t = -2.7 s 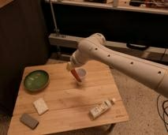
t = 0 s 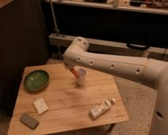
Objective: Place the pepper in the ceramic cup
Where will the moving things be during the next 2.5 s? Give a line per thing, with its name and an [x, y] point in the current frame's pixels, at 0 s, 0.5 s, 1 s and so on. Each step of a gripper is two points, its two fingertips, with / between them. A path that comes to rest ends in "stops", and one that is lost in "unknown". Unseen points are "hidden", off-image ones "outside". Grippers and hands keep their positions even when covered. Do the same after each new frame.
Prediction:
red chili pepper: [75, 72] [73, 70] [73, 69] [78, 66] [80, 66] [79, 73]
robot's right gripper: [68, 65]/[69, 64] [68, 63]/[68, 62] [68, 61]/[69, 60] [69, 61]/[76, 56] [74, 57]/[80, 54] [71, 63]/[81, 57]

